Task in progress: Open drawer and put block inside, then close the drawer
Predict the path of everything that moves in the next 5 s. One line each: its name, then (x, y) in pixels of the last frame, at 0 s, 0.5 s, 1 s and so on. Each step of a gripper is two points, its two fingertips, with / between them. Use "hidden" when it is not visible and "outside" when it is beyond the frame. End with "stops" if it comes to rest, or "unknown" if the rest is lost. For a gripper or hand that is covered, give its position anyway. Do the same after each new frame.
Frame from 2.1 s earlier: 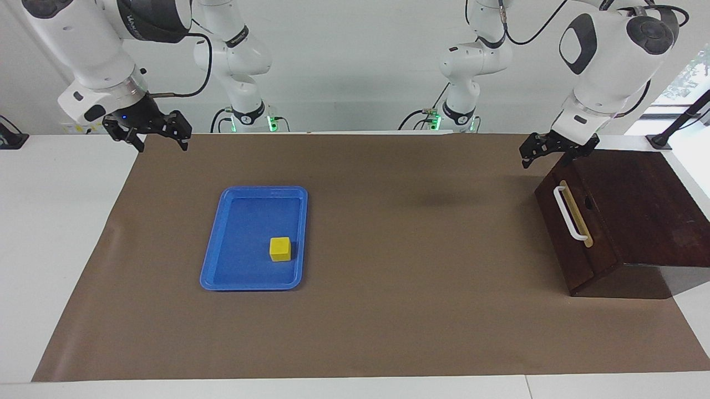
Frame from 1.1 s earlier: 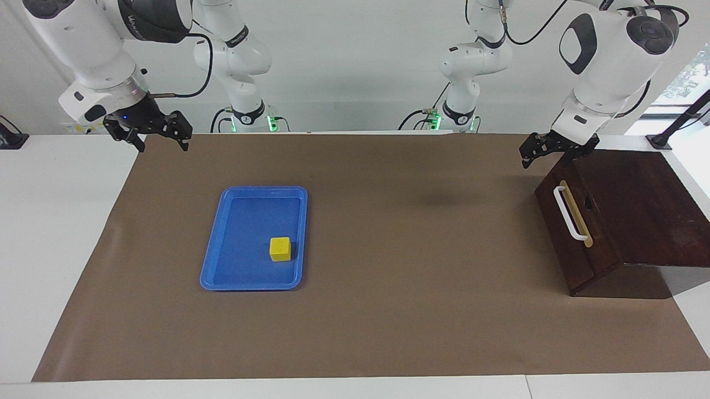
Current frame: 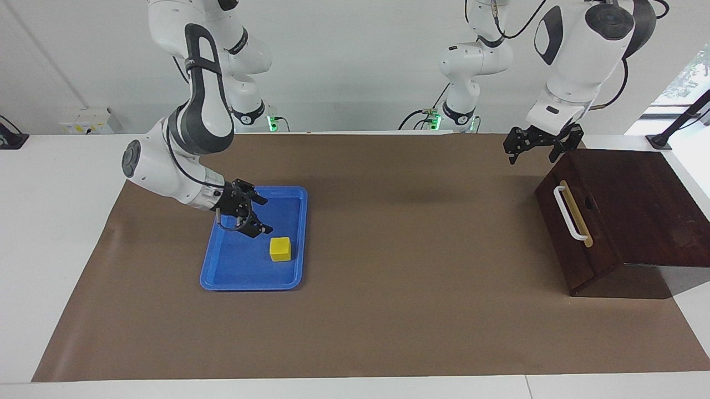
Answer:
yellow block: (281, 249) (281, 249) (281, 249) (281, 249) (281, 249) (280, 249) (280, 248) (279, 246) (272, 228) (270, 194) (289, 171)
wooden drawer with white handle: (611, 217) (611, 217) (611, 217) (611, 217) (611, 217) (605, 217) (585, 218) (567, 218) (561, 218) stops
robot's left gripper: (513, 161)/(550, 160) (505, 200)/(542, 195) (543, 218)/(581, 211) (541, 221)/(578, 214) (537, 225)/(573, 218) (532, 227)/(568, 221) (510, 227)/(546, 224) (489, 226)/(523, 225) (481, 225)/(515, 224) (488, 213)/(525, 215) (480, 201)/(518, 196)
robot's right gripper: (265, 204)/(270, 230) (272, 217)/(273, 246) (273, 225)/(275, 253) (272, 230)/(274, 258) (274, 233)/(276, 260) (274, 233)/(276, 261) (277, 240)/(278, 256) (277, 240)/(278, 256) (268, 222)/(271, 239) (263, 179)/(266, 197) (282, 161)/(285, 179)

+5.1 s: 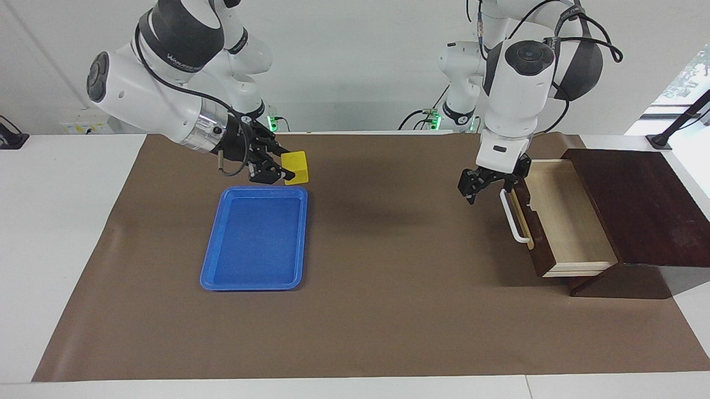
yellow block: (295, 167) (335, 165) (366, 168) (394, 173) (395, 173) (395, 173) (395, 172) (395, 172) (397, 173) (419, 183) (500, 197)
robot's left gripper: (473, 202)/(507, 191) (462, 206)/(466, 179) (452, 197)/(444, 168) (421, 192)/(413, 162) (415, 191)/(407, 161) (407, 188)/(400, 159) (401, 185)/(397, 167) (401, 185)/(397, 168) (403, 186)/(399, 169) (423, 195)/(420, 178) (509, 209)/(505, 191)
robot's right gripper: (288, 158)/(291, 176) (331, 154)/(333, 172) (362, 159)/(364, 177) (388, 163)/(392, 180) (389, 162)/(392, 179) (388, 163)/(392, 179) (389, 162)/(392, 178) (389, 162)/(392, 179) (387, 157)/(391, 181) (359, 159)/(360, 191) (268, 170)/(273, 199)

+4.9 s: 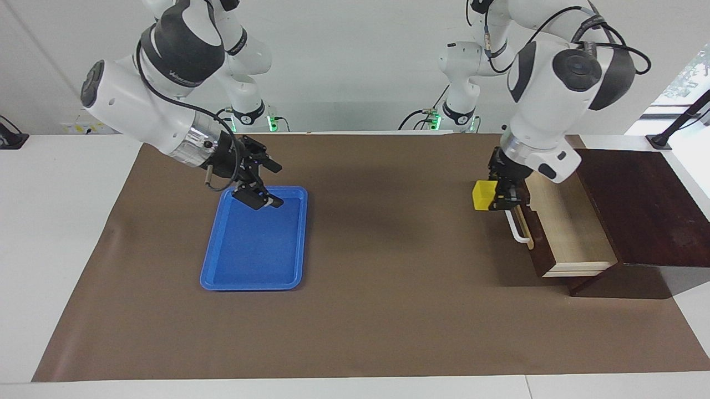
yellow block: (486, 195) (560, 203) (561, 208) (550, 208) stops
robot's left gripper: (492, 208)/(488, 190) (569, 216)/(564, 198) (569, 220)/(563, 204) (557, 220)/(552, 204) (557, 221)/(551, 205) (559, 222)/(552, 206) (553, 222)/(546, 206) (552, 223)/(544, 202) (557, 209)/(545, 180) (505, 217)/(498, 188) (518, 225)/(511, 197)
robot's right gripper: (281, 172)/(282, 203) (215, 172)/(241, 186) (171, 163)/(211, 163) (148, 131)/(190, 128) (145, 143)/(186, 141) stops

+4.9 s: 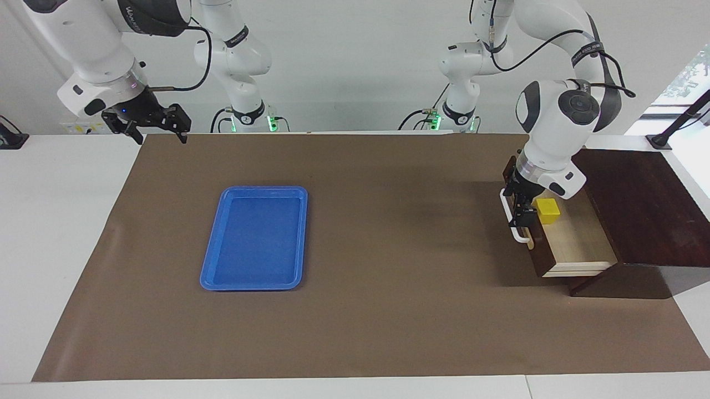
yellow block: (546, 211) (550, 209) (568, 209) hidden hidden hidden hidden hidden hidden hidden hidden
wooden drawer with white handle: (560, 218) (564, 217) (582, 216) (609, 217) stops
robot's left gripper: (514, 225)/(508, 197) (529, 225)/(523, 197) (554, 224)/(546, 196) (586, 221)/(575, 193) (588, 220)/(577, 192) (574, 216)/(569, 188) (550, 196)/(567, 175) (542, 191)/(567, 177) (536, 183)/(566, 174) (531, 160)/(565, 155) (532, 160)/(566, 155)

